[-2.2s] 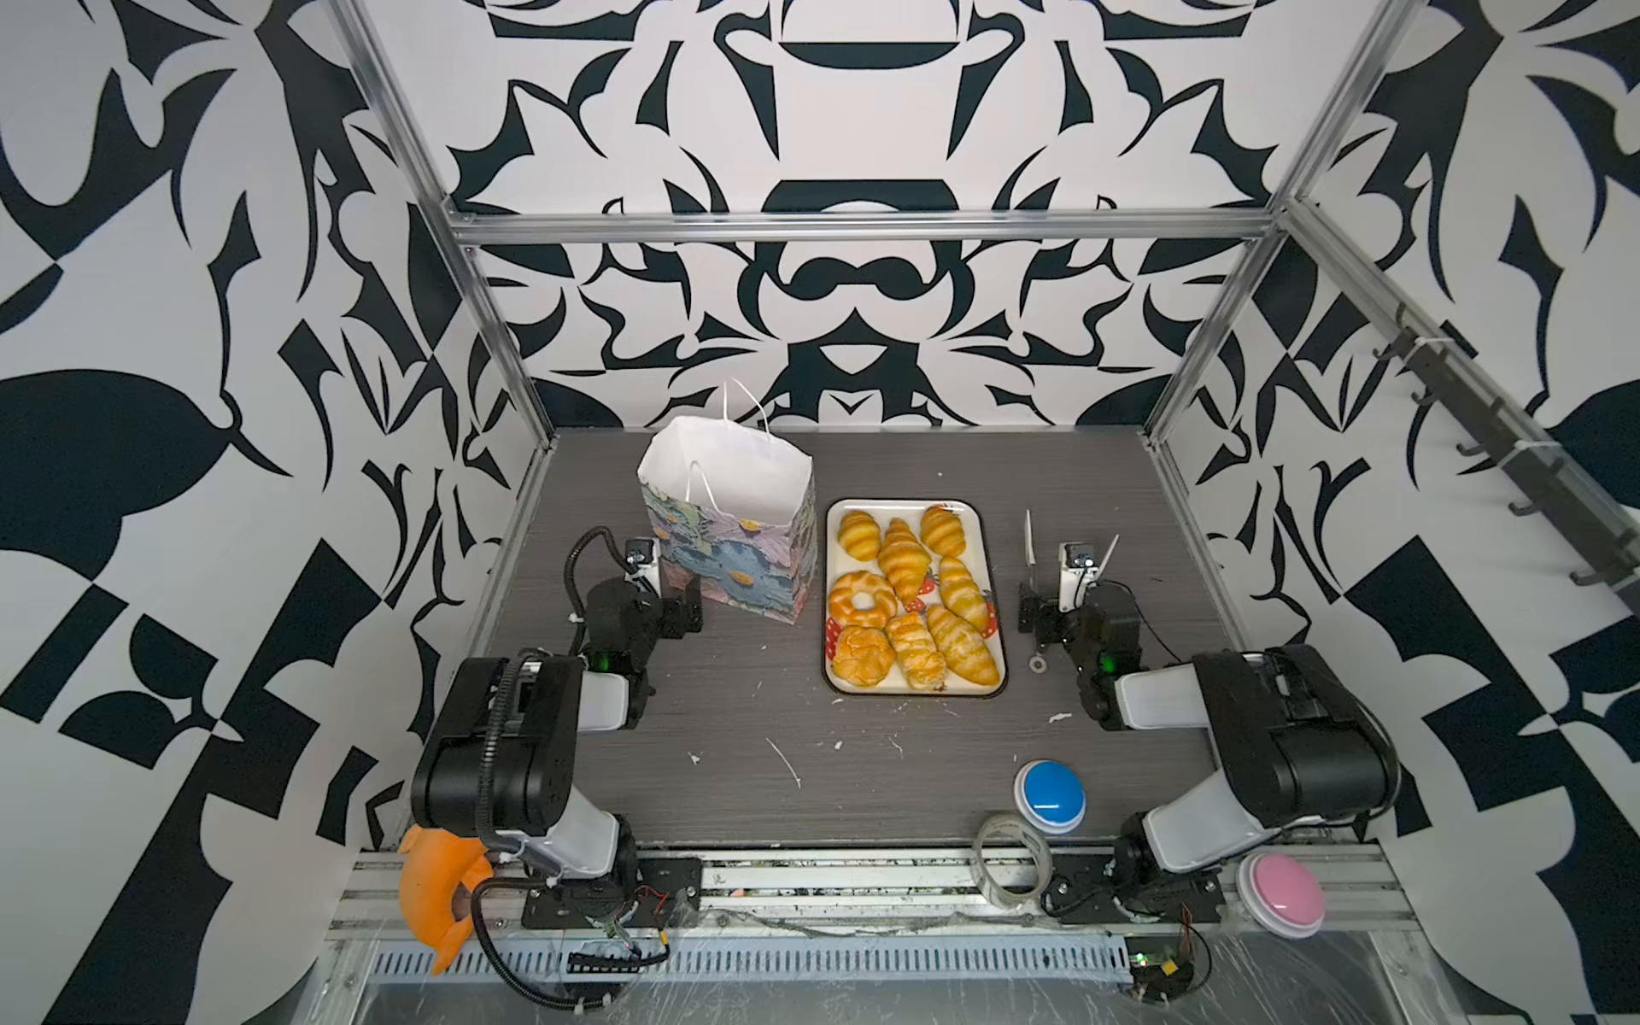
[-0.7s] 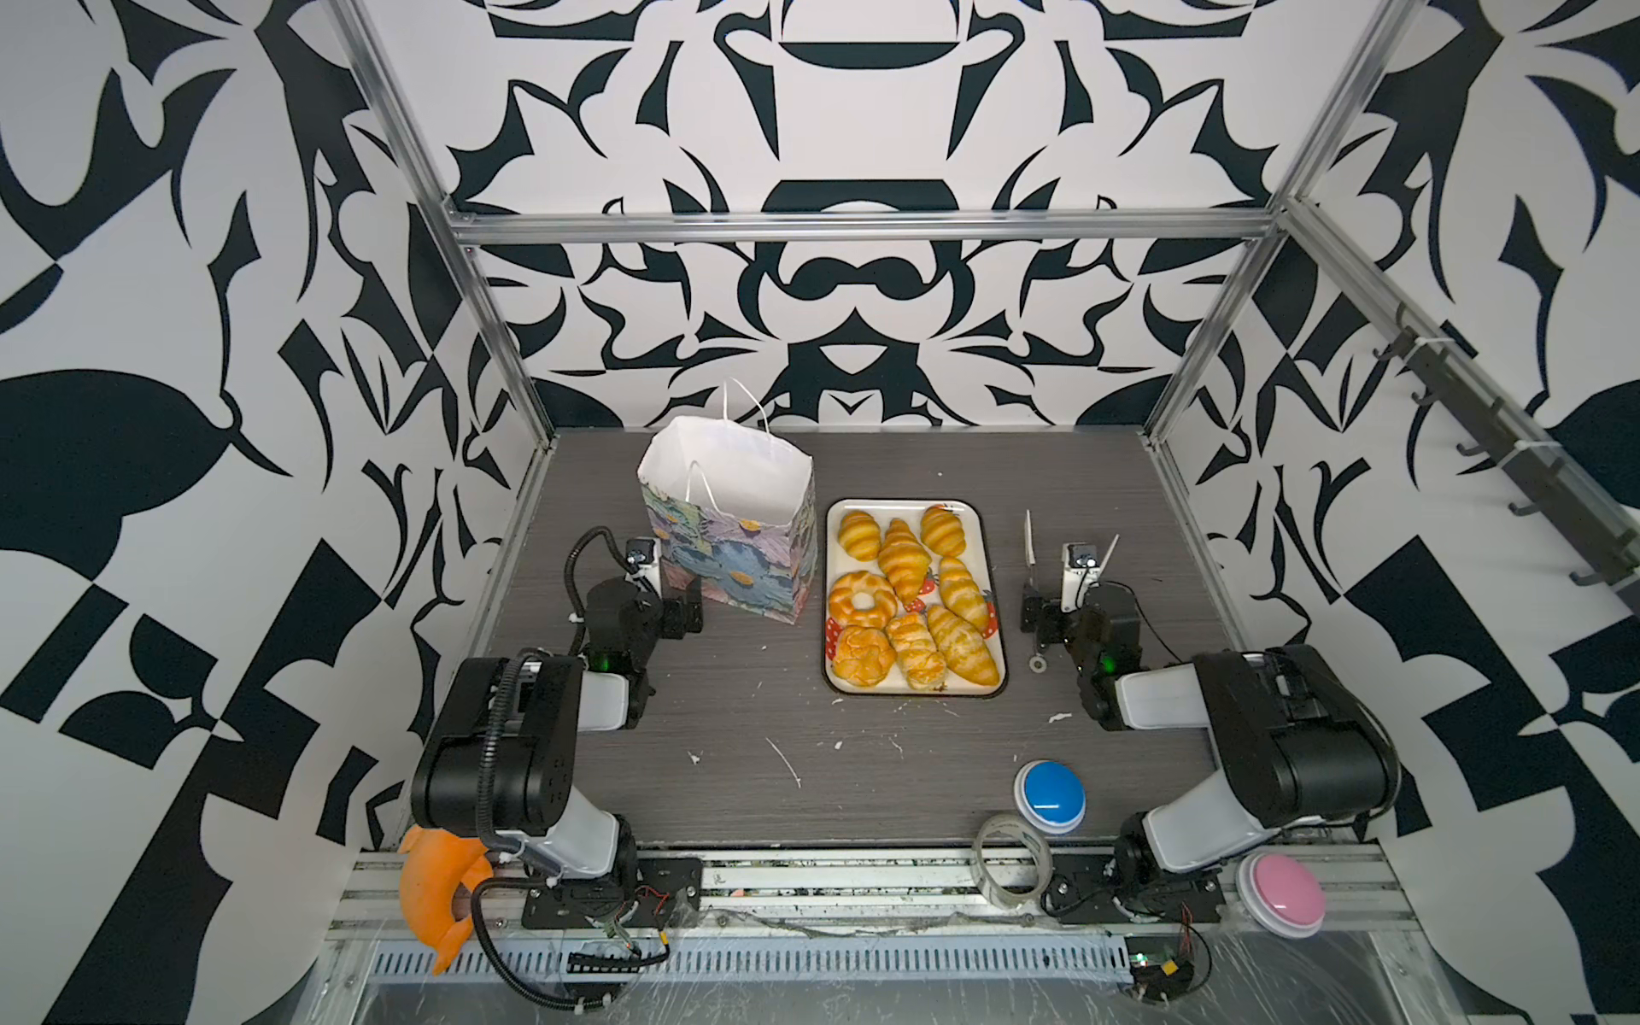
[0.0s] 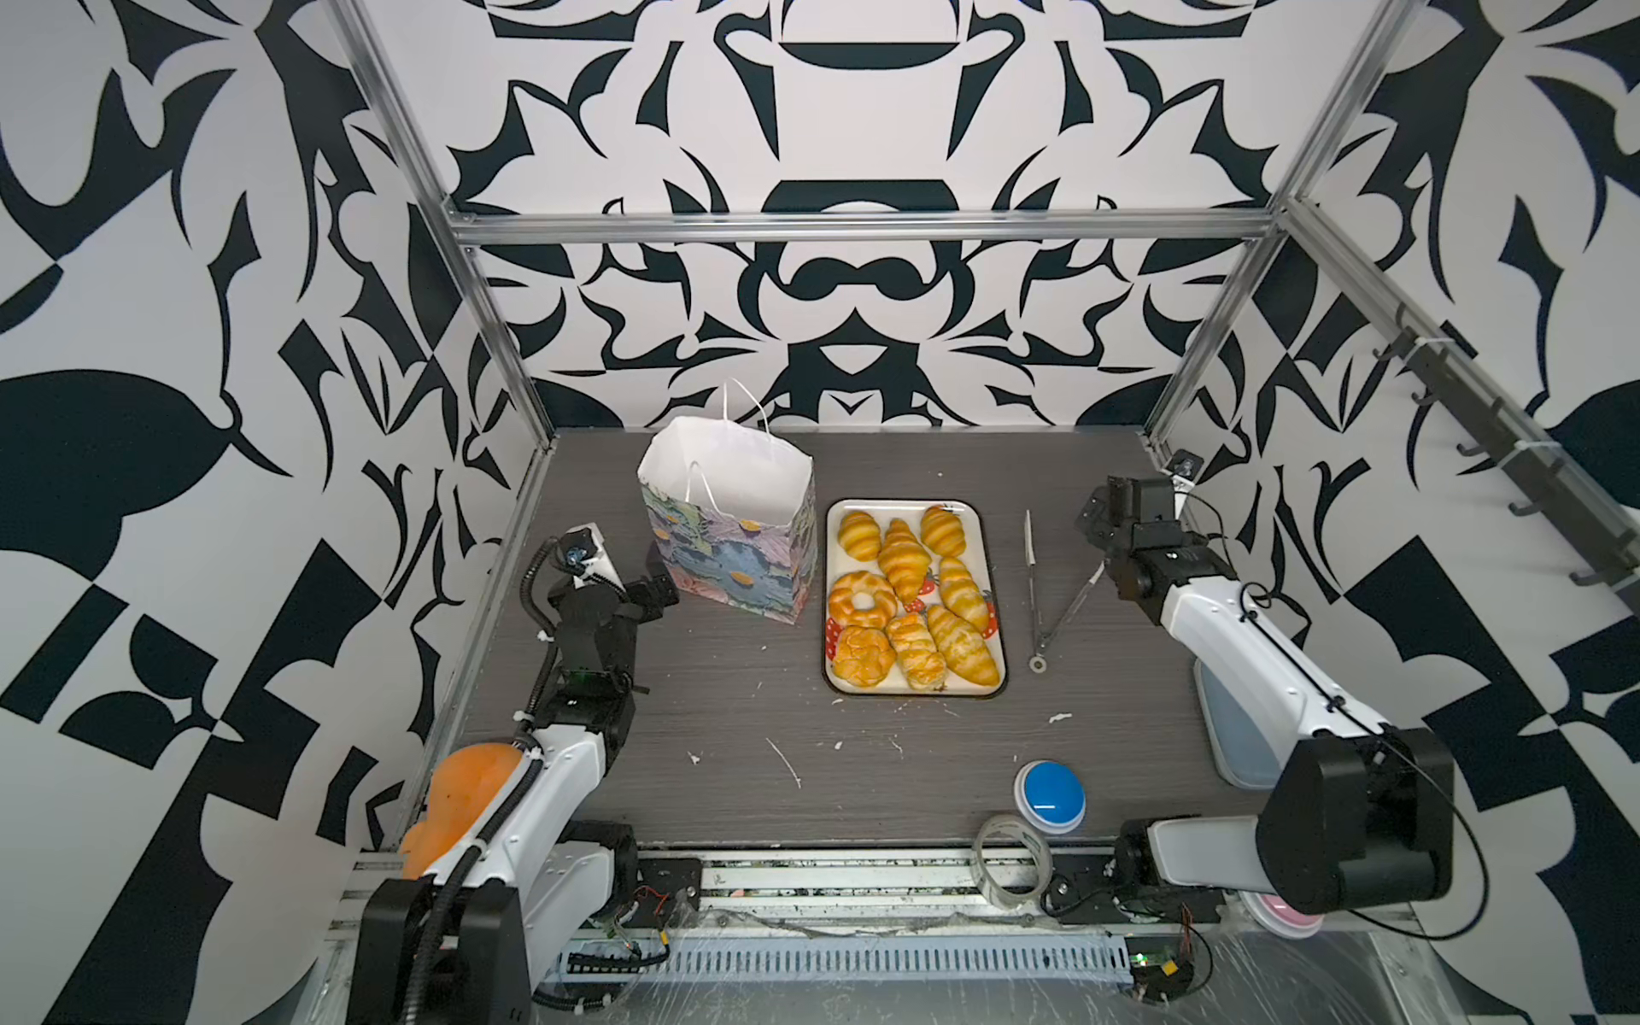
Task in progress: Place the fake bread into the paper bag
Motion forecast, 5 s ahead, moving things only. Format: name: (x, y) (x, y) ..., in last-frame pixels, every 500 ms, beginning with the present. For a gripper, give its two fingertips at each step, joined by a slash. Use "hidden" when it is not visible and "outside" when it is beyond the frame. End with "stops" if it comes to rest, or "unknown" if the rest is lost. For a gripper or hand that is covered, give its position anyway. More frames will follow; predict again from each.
robot's left gripper: (583, 564)/(653, 545) (571, 554)/(637, 517) (593, 503)/(662, 474) (591, 488)/(662, 462) (596, 495)/(661, 466) (604, 495)/(668, 467) stops
robot's right gripper: (1107, 505)/(1172, 539) (1075, 553)/(1141, 581) (1051, 579)/(1117, 597) (1031, 589)/(1094, 605) (1020, 599)/(1079, 614) (1024, 602)/(1077, 615) (1023, 601)/(1073, 616) (1022, 602)/(1075, 618) (1026, 609)/(1072, 623) (1032, 612)/(1067, 622) (1047, 594)/(1079, 602)

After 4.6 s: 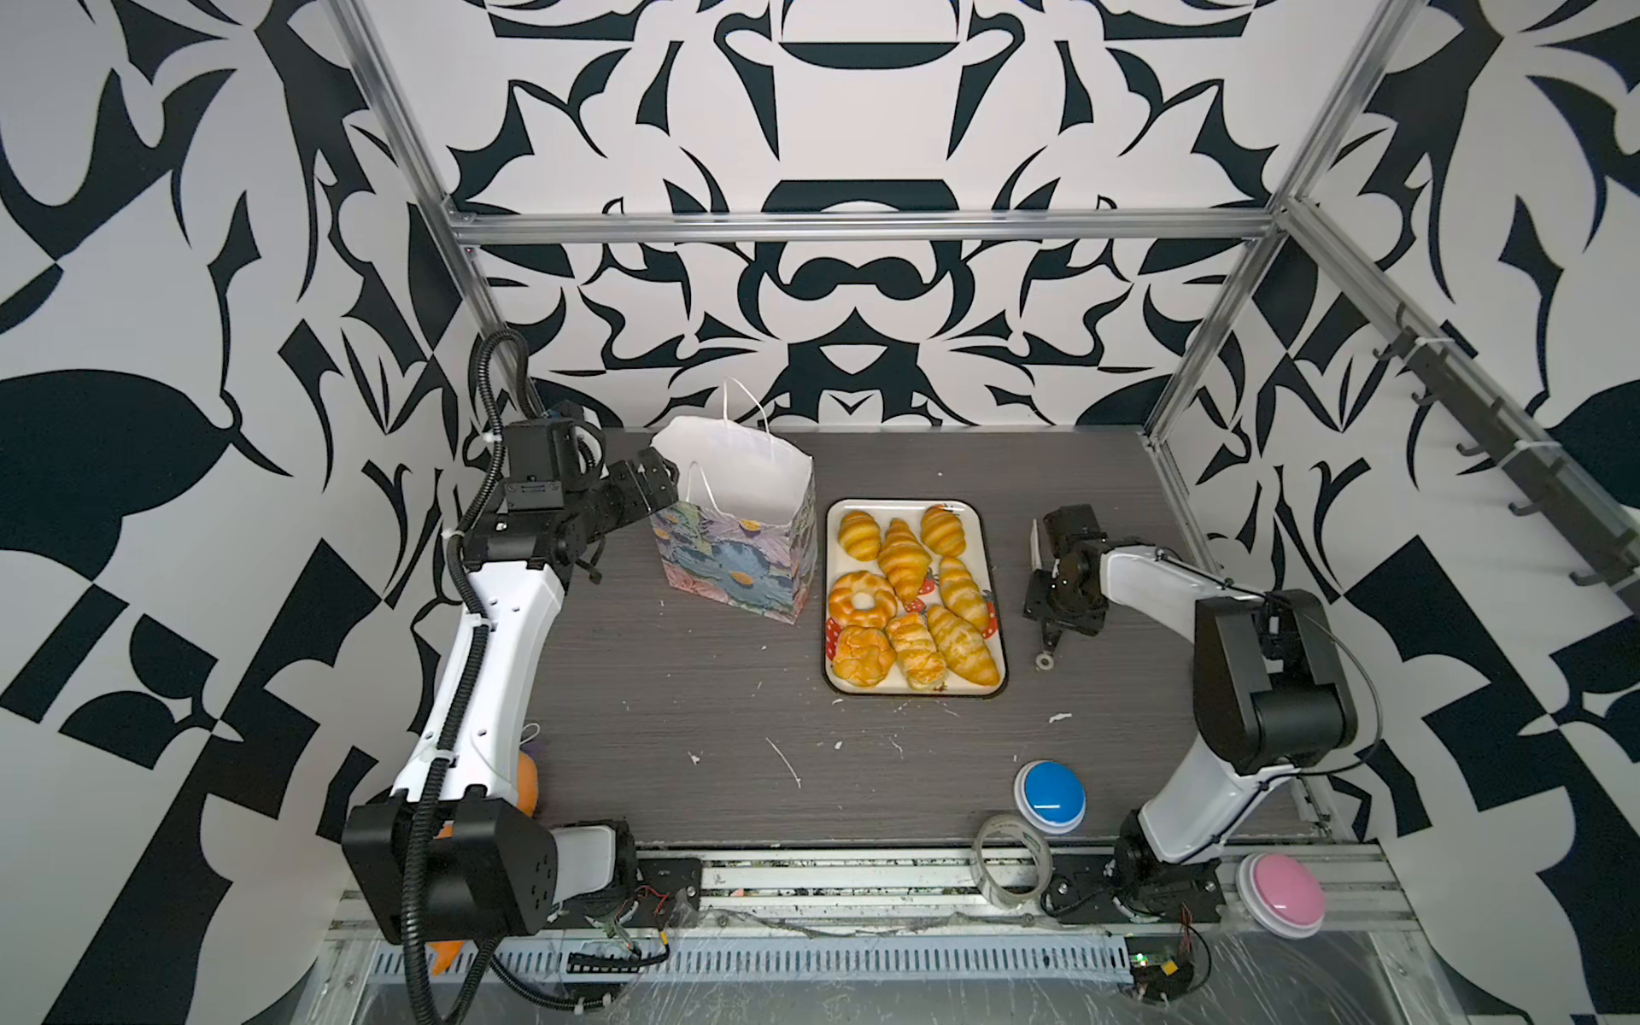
metal tongs with white slotted tips: (1053, 584) (1063, 570) (1040, 534) (1004, 513) (982, 517) (970, 524) (965, 527) stops
robot's right gripper: (1034, 612)/(1069, 622) (1049, 594)/(1081, 603) (1032, 566)/(1062, 570) (986, 533)/(1015, 533) (974, 540)/(1002, 540) (958, 550)/(986, 549) stops

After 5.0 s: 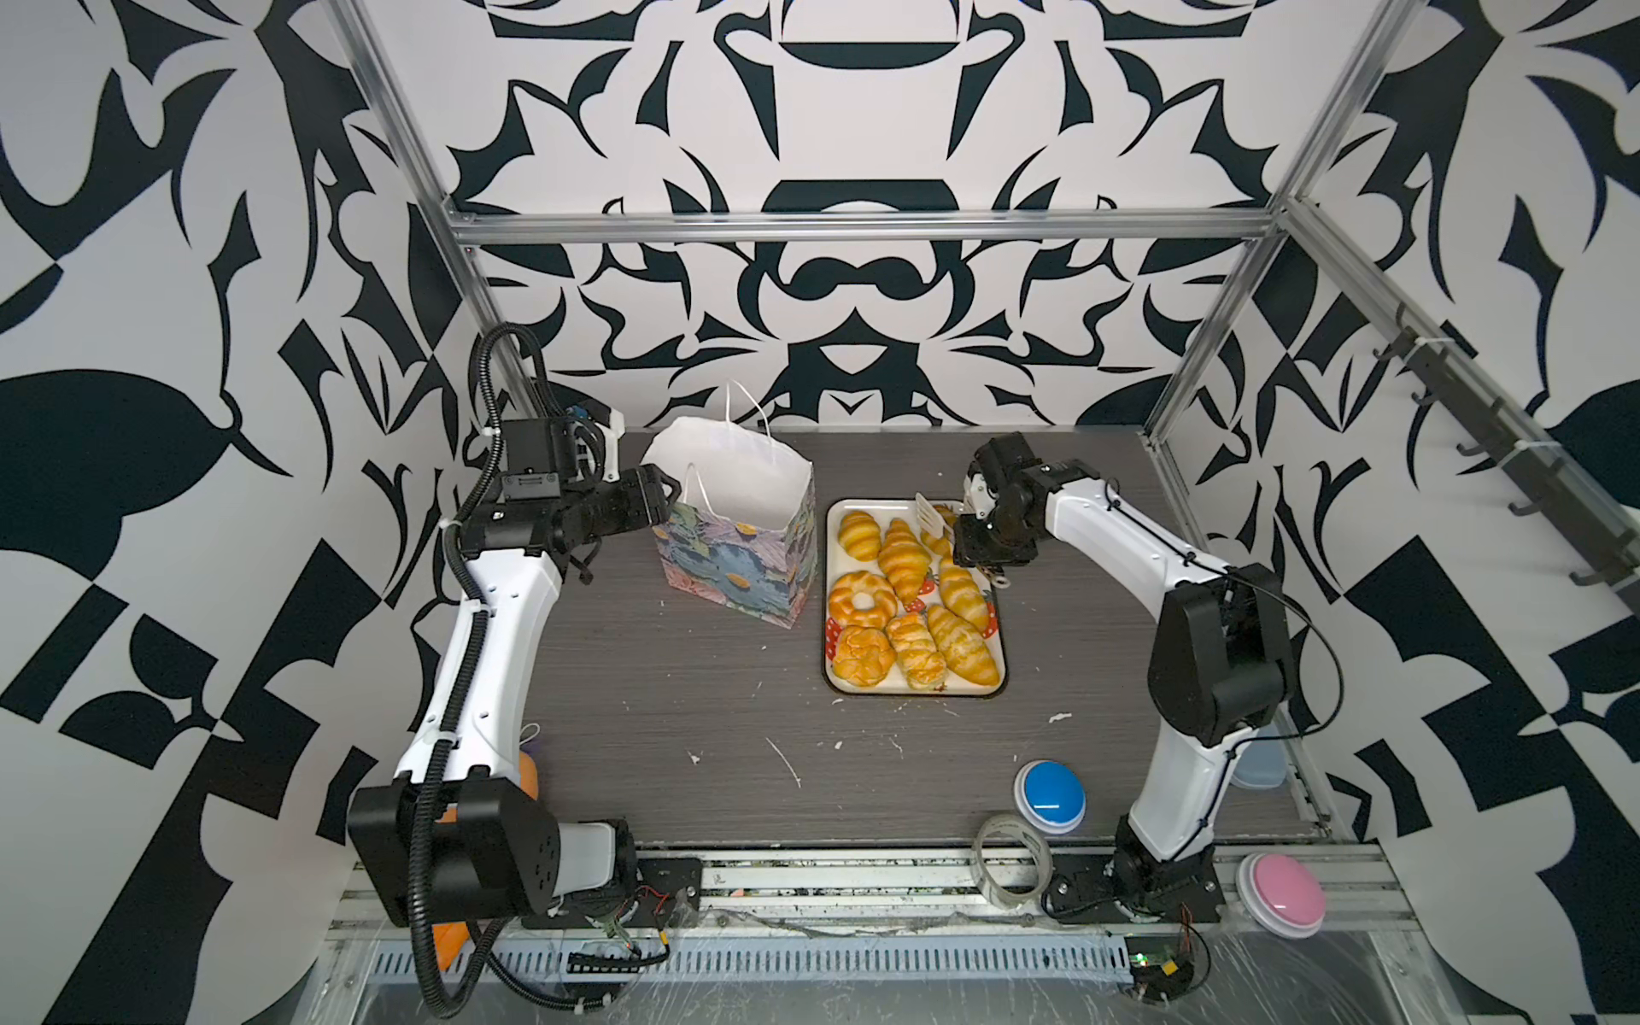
metal tongs with white slotted tips: (963, 536) (963, 536) (962, 541) (963, 543) (969, 531) (964, 507) (928, 480) (876, 472) (828, 479) (817, 490) (805, 502)
small round striped bread roll: (943, 530) (943, 530) (943, 530) (943, 530) (946, 514) (929, 480) (873, 439) (812, 427) (766, 443) (754, 457) (741, 471)
robot's right gripper: (955, 560)/(986, 559) (955, 560)/(986, 559) (955, 566)/(985, 566) (960, 570)/(985, 569) (969, 559)/(991, 559) (961, 538)/(983, 537) (921, 514)/(941, 509) (883, 503)/(901, 493) (843, 518)/(861, 508) (815, 538)/(833, 527) (812, 542)/(832, 529)

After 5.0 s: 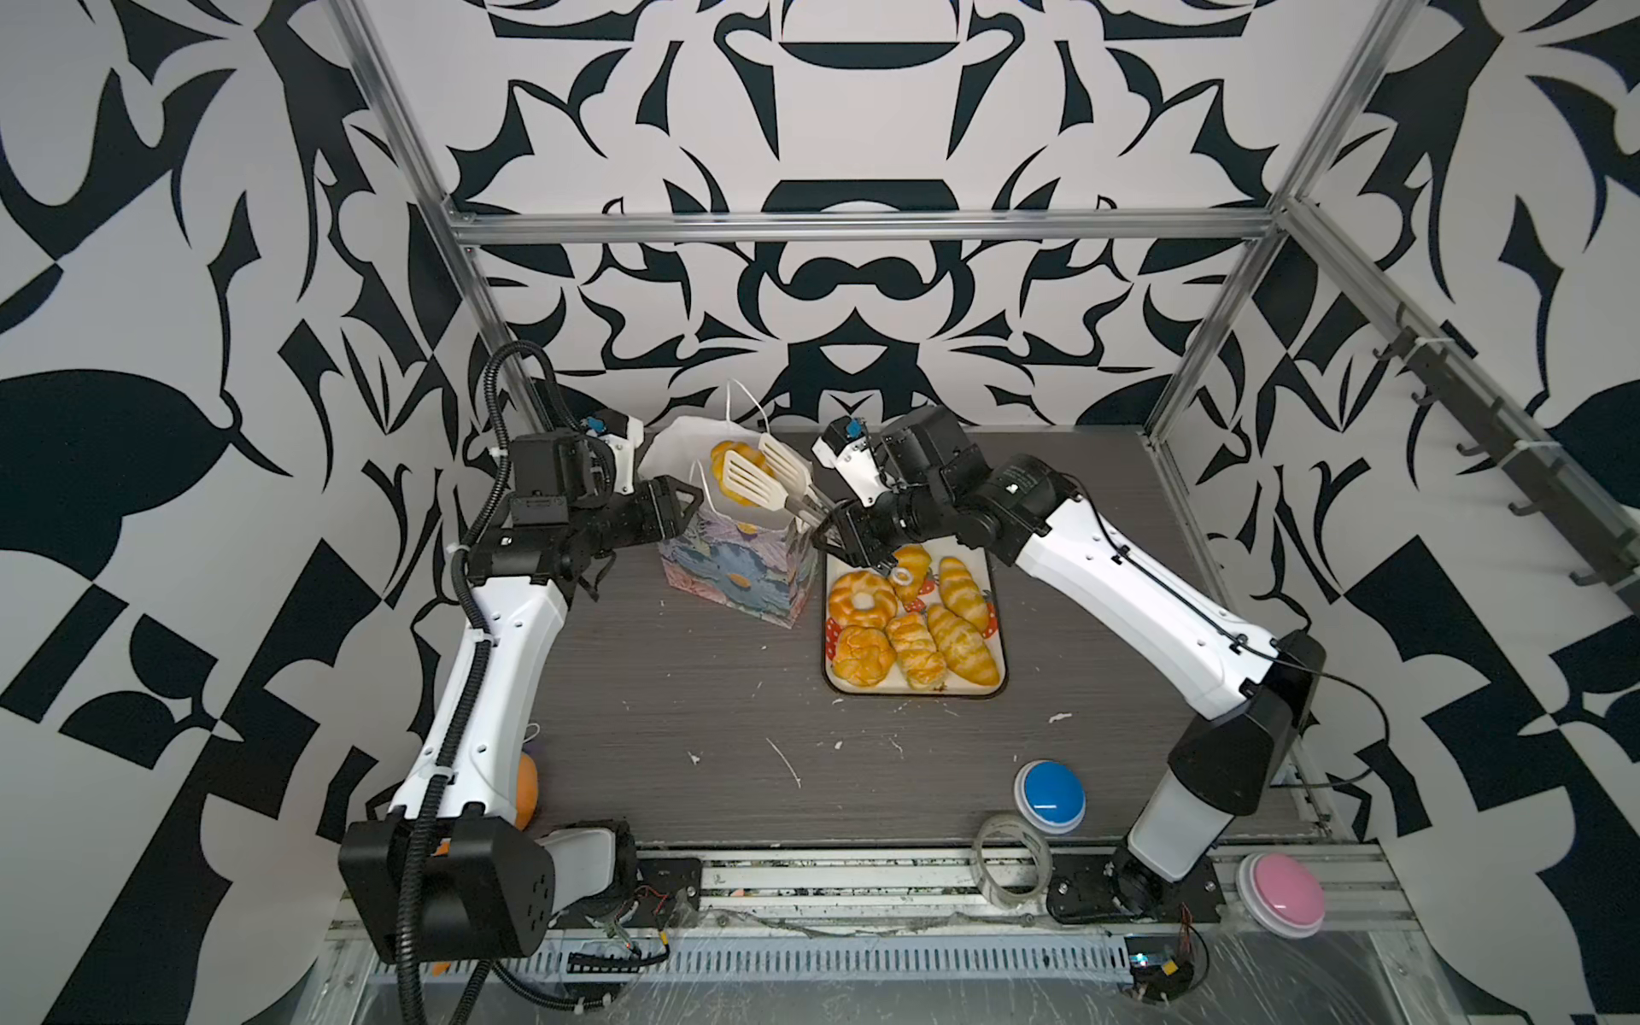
metal tongs with white slotted tips: (805, 502) (808, 498) (855, 478) (905, 461) (975, 486) (983, 494) (981, 495) (981, 497) (979, 501) (979, 504) (967, 521)
robot's right gripper: (812, 541)/(833, 529) (810, 543)/(836, 527) (818, 532)/(845, 515) (905, 493)/(935, 480) (966, 517)/(997, 515) (970, 526)/(999, 527) (969, 522)/(997, 524) (965, 532)/(991, 534) (965, 531)/(990, 534) (964, 533)/(989, 536) (956, 544)/(981, 548)

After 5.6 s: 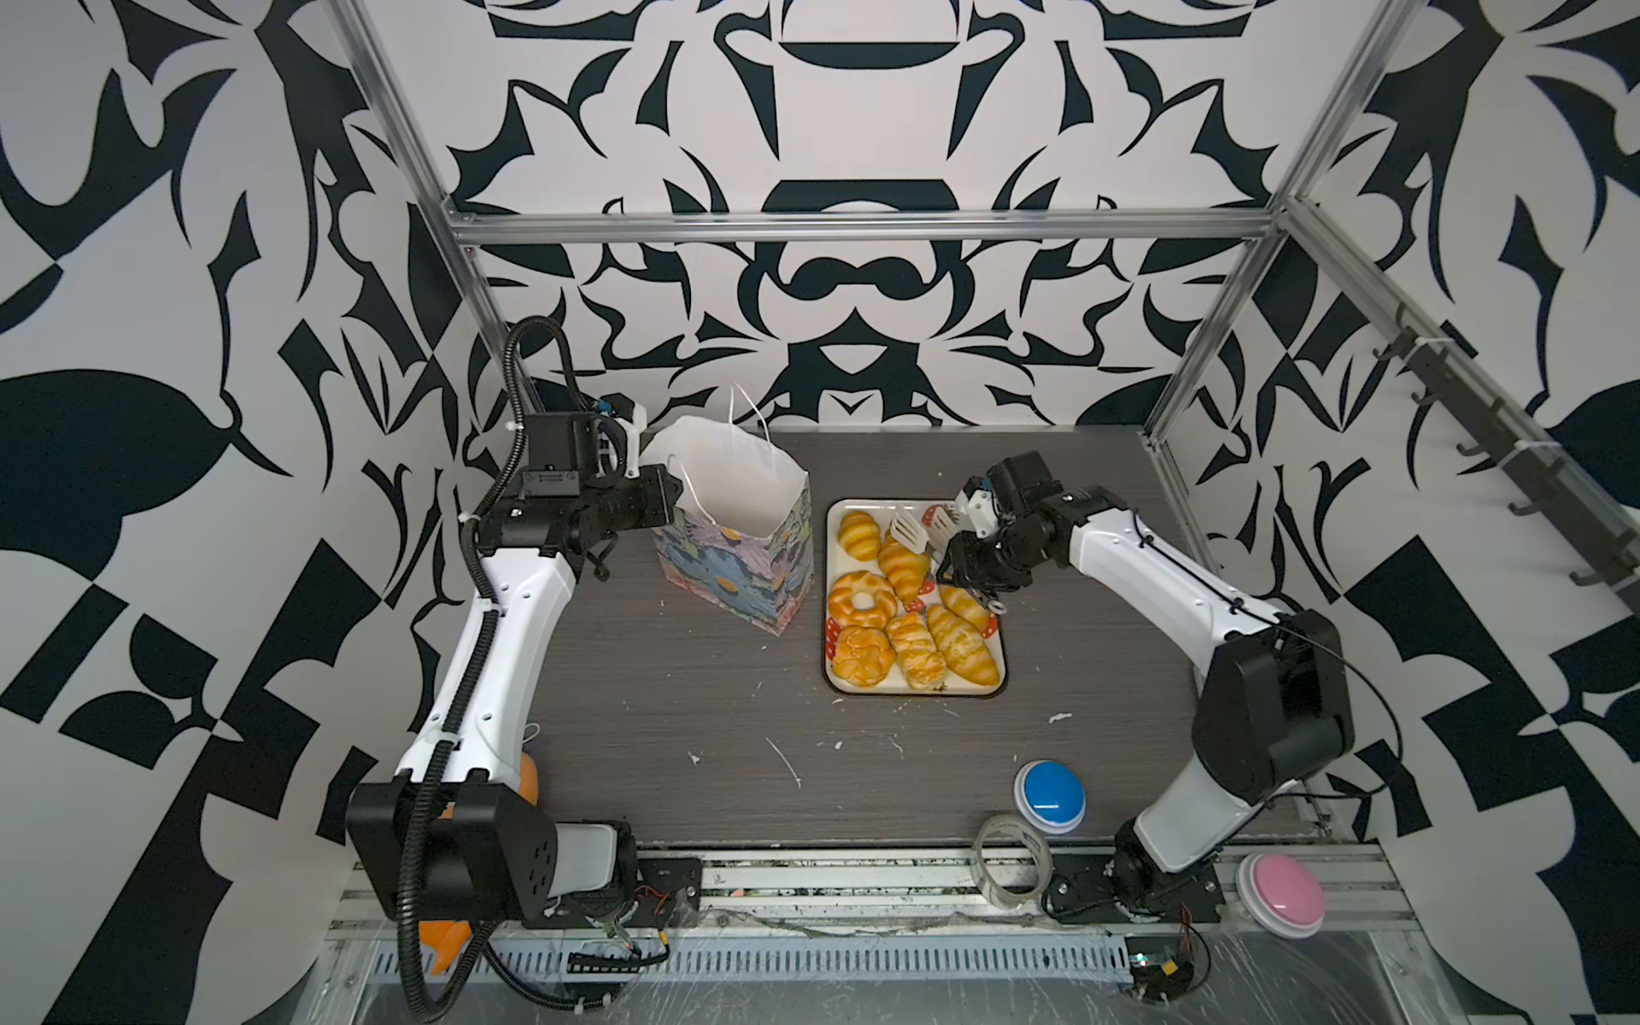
metal tongs with white slotted tips: (946, 551) (952, 558) (951, 566) (951, 571) (944, 576) (938, 572) (944, 566) (921, 540) (884, 504) (848, 468) (816, 473)
long golden croissant: (902, 561) (902, 561) (902, 561) (902, 561) (902, 561) (904, 561) (905, 554) (871, 522) (822, 478) (772, 435) (743, 445)
robot's right gripper: (939, 579)/(965, 581) (945, 585)/(972, 587) (943, 594)/(972, 596) (943, 600)/(973, 602) (937, 604)/(967, 606) (932, 598)/(960, 601) (938, 596)/(955, 597) (949, 562)/(967, 562) (930, 508)/(946, 507) (861, 492)/(873, 487) (825, 516)/(838, 512)

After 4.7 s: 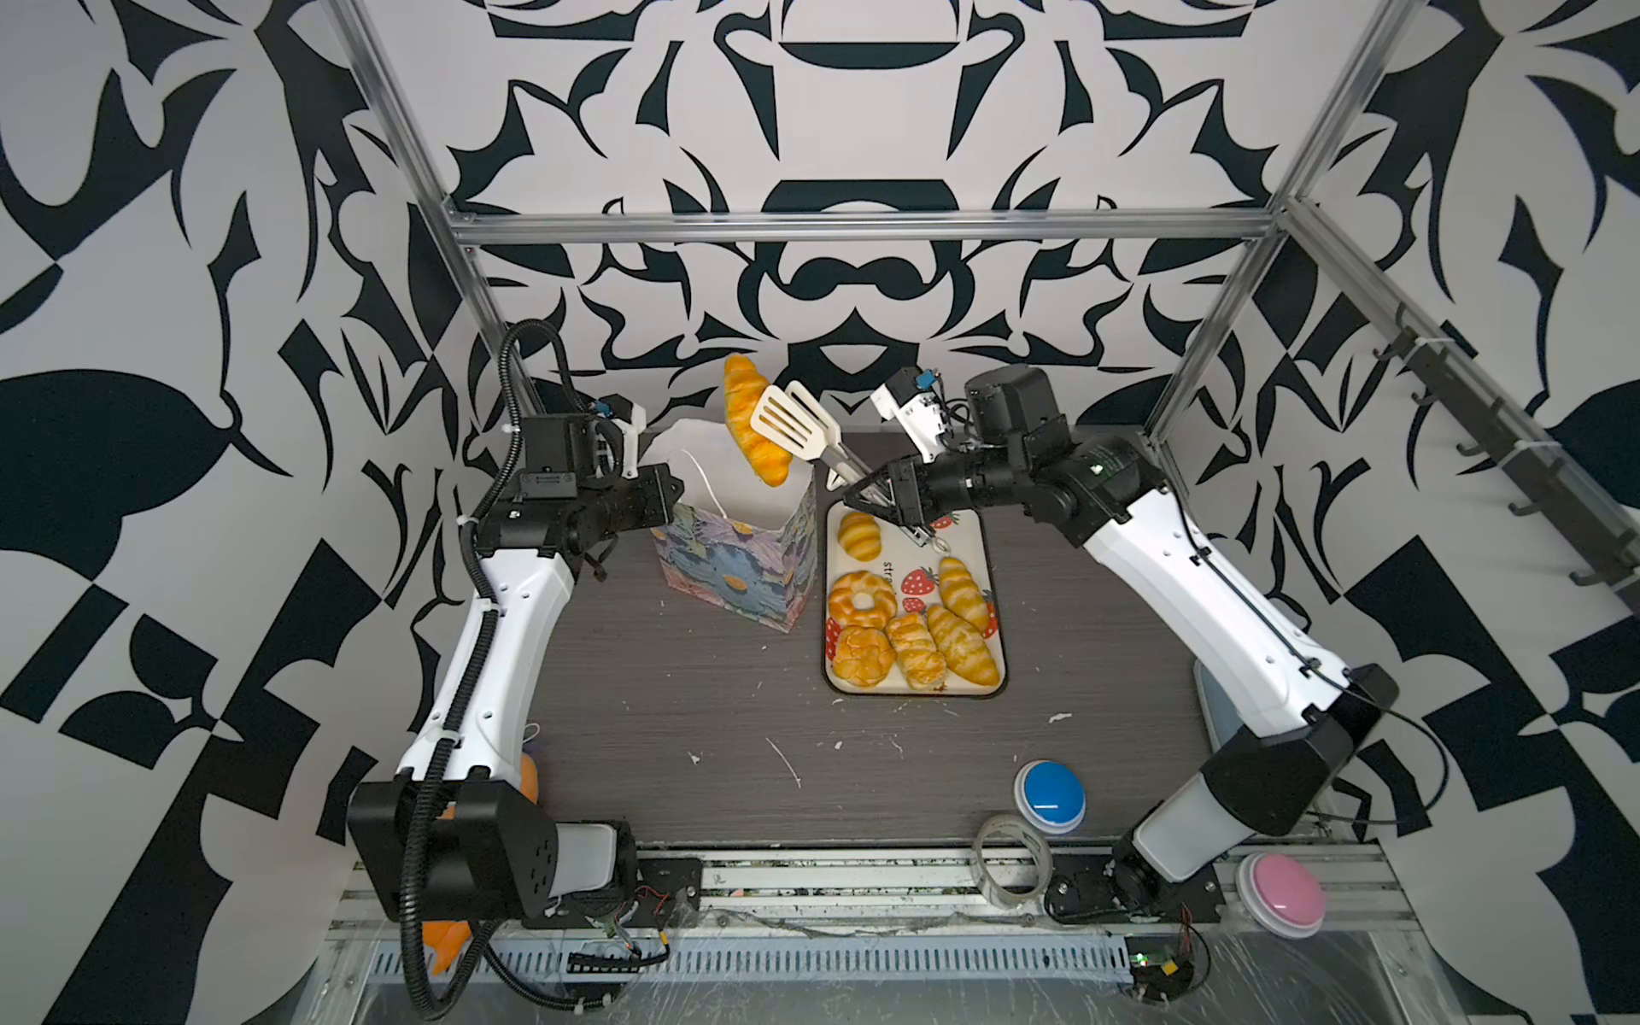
metal tongs with white slotted tips: (835, 456) (815, 475) (812, 480) (810, 484) (810, 484) (870, 459) (932, 440) (938, 478) (925, 526) (911, 531) (897, 536)
long golden croissant: (756, 420) (742, 448) (741, 455) (741, 462) hidden hidden hidden hidden hidden hidden hidden
robot's right gripper: (844, 499)/(857, 494) (822, 518)/(836, 514) (820, 521)/(835, 516) (817, 524)/(836, 519) (815, 524)/(837, 518) (850, 502)/(873, 493) (930, 473)/(954, 472) (928, 507)/(952, 510) (908, 554)/(934, 558) (894, 569)/(921, 572) (883, 563)/(910, 566)

